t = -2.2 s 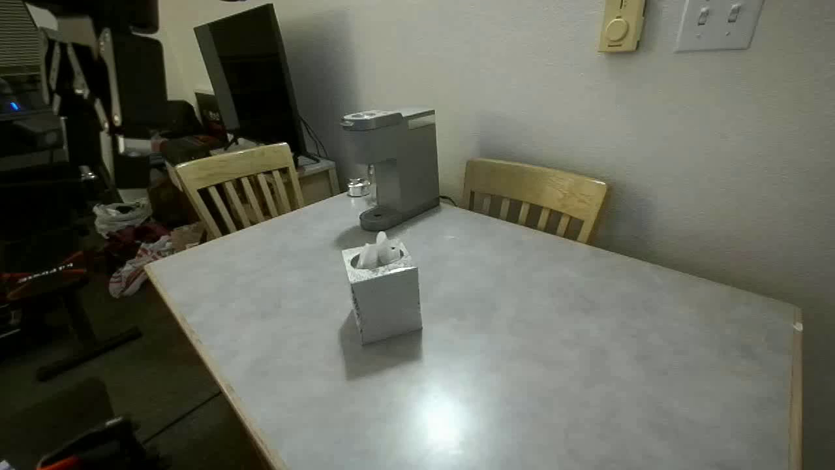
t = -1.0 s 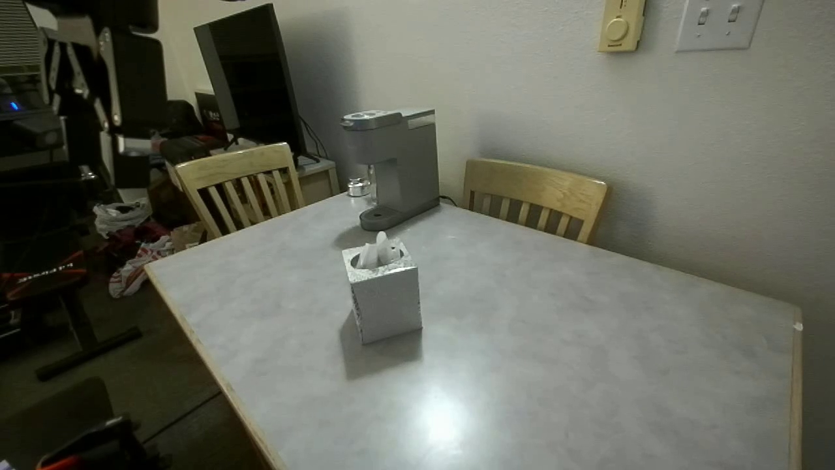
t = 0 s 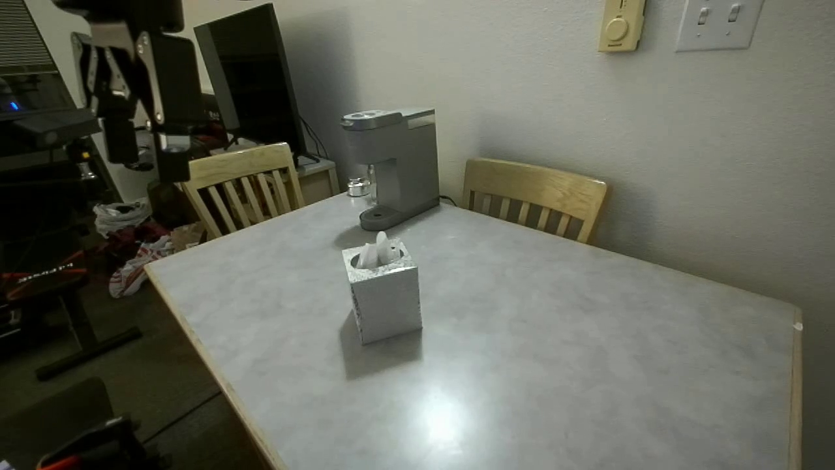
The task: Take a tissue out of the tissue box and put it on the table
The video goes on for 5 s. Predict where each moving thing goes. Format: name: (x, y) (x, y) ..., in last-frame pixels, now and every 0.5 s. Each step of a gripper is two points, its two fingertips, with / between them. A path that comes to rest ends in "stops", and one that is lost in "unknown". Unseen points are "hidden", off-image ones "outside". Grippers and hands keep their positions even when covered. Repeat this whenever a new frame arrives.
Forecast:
gripper: (175, 178)/(126, 162) (240, 178)/(187, 168) (286, 186)/(230, 181) (293, 189)/(238, 184) (338, 215)/(280, 212) (368, 223)/(310, 222) (366, 223)/(310, 220) (368, 227)/(326, 216) (402, 234)/(368, 219) (401, 247)/(369, 229) (389, 249)/(370, 235)

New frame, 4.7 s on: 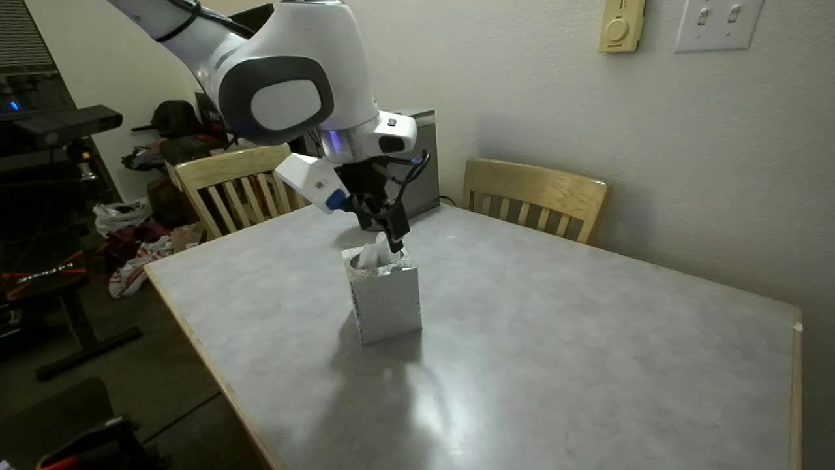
white tissue: (378, 256) (378, 256) (376, 251) (375, 227) (375, 202) (390, 182) (423, 169) (462, 175) (488, 206) (451, 296) (435, 353)
gripper: (397, 248)/(367, 228) (387, 249)/(372, 238) (381, 240)/(380, 240) (372, 219)/(371, 219) (369, 165)/(369, 165) (395, 126)/(394, 126) (433, 112)/(432, 112) (473, 117)/(472, 117) (492, 140)/(491, 141) (461, 250)/(460, 250) (462, 327)/(460, 326)

